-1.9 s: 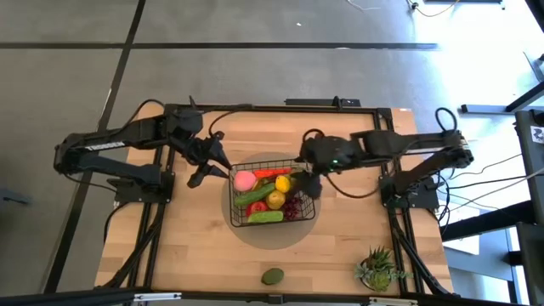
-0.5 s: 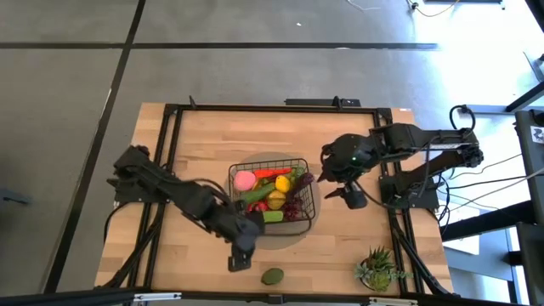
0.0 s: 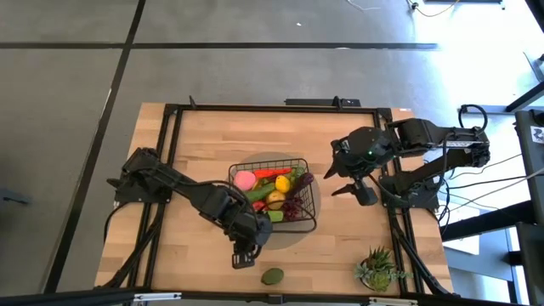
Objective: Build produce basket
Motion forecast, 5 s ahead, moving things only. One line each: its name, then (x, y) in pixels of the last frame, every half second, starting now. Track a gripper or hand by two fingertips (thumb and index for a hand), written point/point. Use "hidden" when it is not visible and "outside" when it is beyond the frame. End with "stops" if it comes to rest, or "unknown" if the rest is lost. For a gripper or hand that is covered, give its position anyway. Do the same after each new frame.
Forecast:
human hand: outside outside outside outside outside outside (39, 26)/(37, 33) (85, 38)/(79, 43) (180, 60)/(175, 66) (267, 71)/(265, 76) (350, 78)/(351, 83)
robot's left gripper: (252, 241)/(252, 249) (261, 258)/(261, 267) (267, 256)/(267, 264) (273, 263)/(274, 272) (274, 270)/(275, 279) (277, 266)/(278, 275) (280, 264)/(281, 272) (275, 272)/(277, 279) stops
robot's right gripper: (332, 196)/(325, 180) (341, 207)/(331, 193) (327, 202)/(320, 187) stops

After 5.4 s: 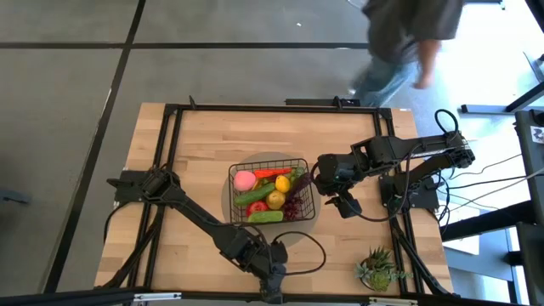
human hand: (416, 84)/(420, 88) (503, 82)/(494, 91) outside outside outside outside outside outside outside outside outside
robot's left gripper: (273, 268)/(277, 281) (274, 266)/(277, 282) (275, 271)/(278, 287) (275, 273)/(274, 289) (275, 272)/(274, 288) (275, 273)/(276, 289) (276, 275)/(277, 289) (273, 277)/(274, 286) (275, 273)/(276, 281) (275, 259)/(277, 267) (260, 194)/(264, 201)
robot's right gripper: (326, 204)/(320, 190) (324, 204)/(318, 190) (322, 205)/(316, 190) (322, 204)/(316, 190) (323, 204)/(316, 190) (323, 204)/(316, 190) (323, 204)/(316, 190) (324, 204)/(317, 190) (327, 203)/(320, 189) (330, 199)/(323, 184) (323, 176)/(320, 160)

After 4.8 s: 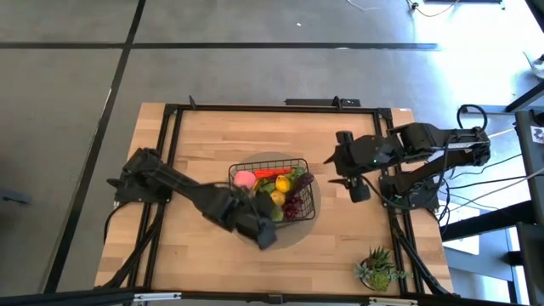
green avocado: (274, 214) hidden hidden hidden hidden hidden hidden hidden hidden (264, 202) (264, 202)
robot's left gripper: (269, 219)/(273, 227) (257, 183)/(260, 190) (266, 183)/(267, 191) (264, 193)/(265, 200) (264, 194)/(265, 203) (264, 196)/(264, 205) (264, 196)/(265, 205) (264, 199)/(264, 208) (265, 197)/(264, 211) (263, 192)/(263, 206) (255, 185)/(255, 200)
robot's right gripper: (329, 184)/(325, 167) (318, 174)/(316, 157) (317, 164)/(319, 147) stops

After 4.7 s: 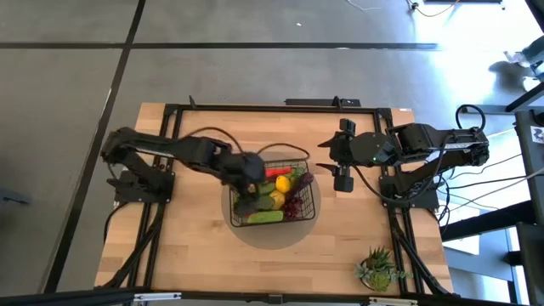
robot's left gripper: (260, 186)/(261, 201) (253, 188)/(253, 204) (255, 180)/(256, 193) (230, 162)/(230, 162) (179, 135)/(179, 135) (159, 137)/(159, 137) (159, 143)/(159, 143) (169, 147)/(169, 147) (195, 161)/(195, 161) (213, 175)/(213, 175) (215, 182)/(215, 182)
robot's right gripper: (317, 164)/(318, 148) (315, 163)/(317, 147) (310, 158)/(312, 148) (325, 146)/(325, 145) (367, 139)/(367, 139) (379, 144)/(379, 144) (387, 149)/(387, 149) (371, 160)/(371, 160) (351, 174)/(351, 174) (349, 179)/(349, 179) (344, 183)/(344, 183)

